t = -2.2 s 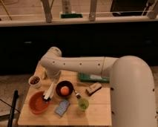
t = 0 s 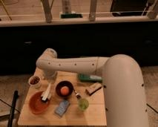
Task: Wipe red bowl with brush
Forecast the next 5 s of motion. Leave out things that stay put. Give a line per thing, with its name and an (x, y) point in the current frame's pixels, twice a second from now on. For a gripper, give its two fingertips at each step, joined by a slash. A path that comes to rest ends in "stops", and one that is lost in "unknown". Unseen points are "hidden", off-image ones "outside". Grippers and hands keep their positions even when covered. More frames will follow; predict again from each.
white dish brush: (47, 93) (45, 93) (43, 93) (42, 93) (40, 94) (40, 98) (42, 98) (43, 95) (38, 93) (36, 98) (40, 101)
robot's right gripper: (51, 85)/(50, 84) (48, 85)/(47, 85) (47, 85)/(46, 85) (47, 85)/(46, 85) (43, 86)/(42, 86) (42, 91)/(41, 91) (47, 92)/(46, 92) (48, 87)/(47, 87) (41, 85)/(40, 85) (39, 90)/(38, 90) (45, 94)/(44, 93)

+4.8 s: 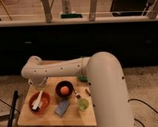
white dish brush: (38, 101) (43, 100) (40, 96) (38, 92) (34, 100) (41, 102) (45, 95) (42, 93) (41, 96) (41, 100) (42, 97)
robot's right gripper: (42, 93)/(41, 93) (48, 92)/(47, 91) (49, 85)/(48, 85) (40, 84)/(39, 84) (37, 91)/(36, 91) (44, 93)/(43, 93) (49, 87)/(48, 87) (43, 85)/(42, 84) (39, 89)/(38, 88) (43, 92)/(42, 92) (48, 89)/(47, 89)

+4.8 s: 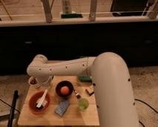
white dish brush: (43, 99) (41, 95) (39, 93) (36, 98) (39, 100) (42, 97) (41, 94) (38, 95) (39, 96) (40, 95) (40, 95)
robot's right gripper: (47, 92)/(46, 91) (49, 86)/(48, 85) (42, 84)/(41, 84) (39, 90)/(38, 89) (43, 93)/(42, 92) (48, 89)/(47, 89) (46, 87)/(45, 87) (42, 88)/(41, 88) (43, 89)/(42, 89) (44, 89)/(43, 88) (44, 88)/(43, 88)

